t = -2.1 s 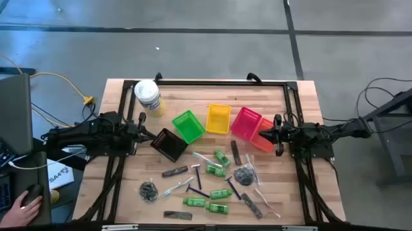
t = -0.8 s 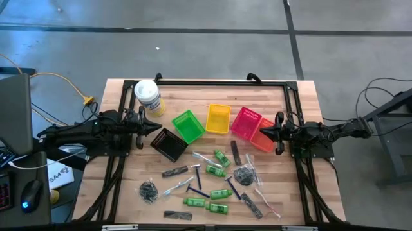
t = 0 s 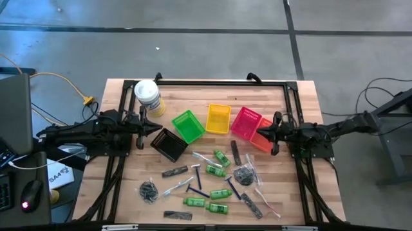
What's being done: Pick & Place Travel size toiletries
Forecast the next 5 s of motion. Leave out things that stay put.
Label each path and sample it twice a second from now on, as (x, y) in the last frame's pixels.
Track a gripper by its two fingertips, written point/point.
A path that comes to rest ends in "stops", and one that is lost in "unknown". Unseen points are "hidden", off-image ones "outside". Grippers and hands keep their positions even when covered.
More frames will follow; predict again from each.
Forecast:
small green bottle: (221, 158) (221, 158) (221, 158) (221, 158) hidden hidden hidden hidden (224, 146) (233, 136) (233, 130)
robot's left gripper: (163, 128)/(163, 128) (163, 134)/(163, 134) stops
robot's right gripper: (255, 130)/(255, 130) (229, 137)/(229, 137) (216, 153)/(219, 148) (217, 154)/(223, 146) (218, 159)/(224, 151) (220, 162)/(225, 154) (221, 161)/(224, 157) (215, 156)/(218, 151) (219, 150)/(220, 145) (240, 141)/(241, 136) (245, 140)/(246, 135)

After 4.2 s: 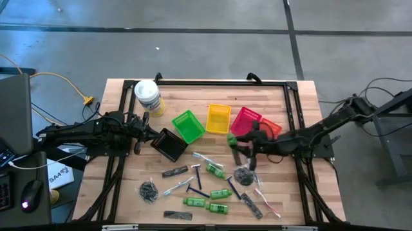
small green bottle: (232, 141) (233, 134) (233, 127) (230, 119) (221, 117) (220, 116) (220, 116) (220, 119) (221, 122) stops
robot's right gripper: (231, 145)/(231, 139) (244, 140)/(245, 136) (244, 136)/(245, 132) (229, 123)/(231, 119) (221, 121)/(224, 119) (221, 116)/(224, 114) (216, 121)/(219, 119) (216, 121)/(220, 119) (213, 122)/(220, 118) (202, 119)/(206, 112) (247, 139)/(246, 131)

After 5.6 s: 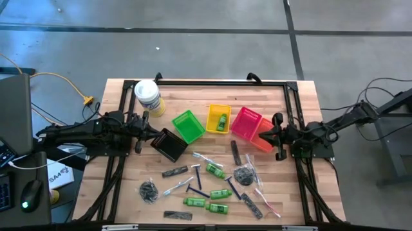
wrapped blue toothbrush: (207, 160) (207, 160) (207, 160) (207, 160) (207, 160) (207, 160) (207, 160) (208, 160) (209, 157) (209, 159) (194, 146)
robot's left gripper: (163, 135)/(163, 135) (163, 134)/(163, 134) (165, 131)/(165, 131) (186, 153)/(186, 154) (206, 156)/(203, 163) (206, 154)/(203, 161) (206, 156)/(202, 163) (206, 158)/(204, 162) (206, 158)/(206, 158) (206, 159)/(206, 159) (192, 146)/(192, 146)
robot's right gripper: (258, 136)/(258, 135) (256, 140)/(256, 140) (255, 141)/(255, 141) stops

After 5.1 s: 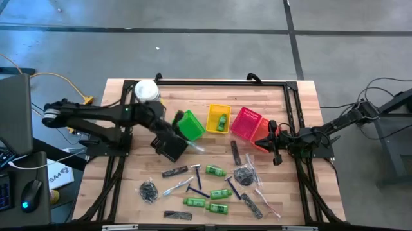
wrapped blue toothbrush: (190, 143) (189, 130) (191, 127) (192, 123) stops
robot's left gripper: (190, 141)/(189, 142) (192, 131)/(192, 131) (196, 129)/(196, 129) (193, 125)/(193, 125) (194, 125)/(193, 126) (194, 131)/(194, 131) (195, 129)/(193, 131) (194, 125)/(192, 129) (191, 117)/(190, 122) (166, 131)/(166, 131) (171, 141)/(171, 141)

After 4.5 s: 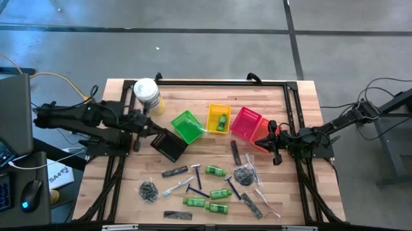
dark blue razor: (233, 188) (233, 188) (233, 188) (233, 188) (233, 188) (233, 188) (233, 188) hidden hidden (229, 182) (222, 172)
robot's left gripper: (166, 131)/(166, 131) (171, 141)/(171, 141) (171, 144)/(171, 144) (171, 144)/(171, 144) (170, 144)/(170, 144) (170, 144)/(170, 144) (170, 144)/(170, 144) (170, 145)/(170, 145) (170, 145)/(170, 145) (170, 145)/(170, 145) (167, 147)/(167, 147)
robot's right gripper: (254, 143)/(254, 143) (254, 143)/(254, 143) (254, 143)/(254, 143) (252, 144)/(252, 144) (240, 159)/(240, 159) (235, 180)/(235, 180) (234, 194)/(234, 188) (233, 196)/(235, 186) (232, 189)/(233, 185) (231, 182)/(231, 181) (222, 172)/(223, 171)

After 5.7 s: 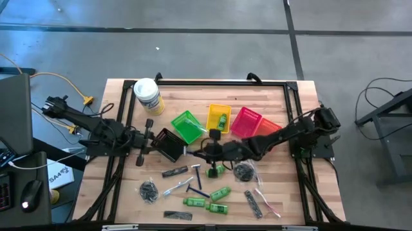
dark blue razor: (193, 153) (190, 145) (182, 144) (178, 140) (177, 138) (174, 139) (170, 139) (166, 139) (168, 142) hidden hidden
robot's left gripper: (168, 145)/(167, 150) (175, 133)/(174, 148) (175, 133)/(175, 148) (174, 135)/(173, 149) (174, 138)/(173, 145) (174, 141)/(174, 142) (171, 137)/(171, 138) (168, 138)/(168, 138) (173, 144)/(173, 145) stops
robot's right gripper: (193, 153)/(194, 152) (187, 144)/(187, 142) (181, 144)/(181, 143) (176, 139)/(176, 138) (175, 139)/(175, 137) (175, 140)/(175, 137) (184, 151)/(184, 138) (216, 151)/(217, 146) (241, 151)/(241, 151) (242, 155)/(242, 155) (243, 156)/(243, 156)

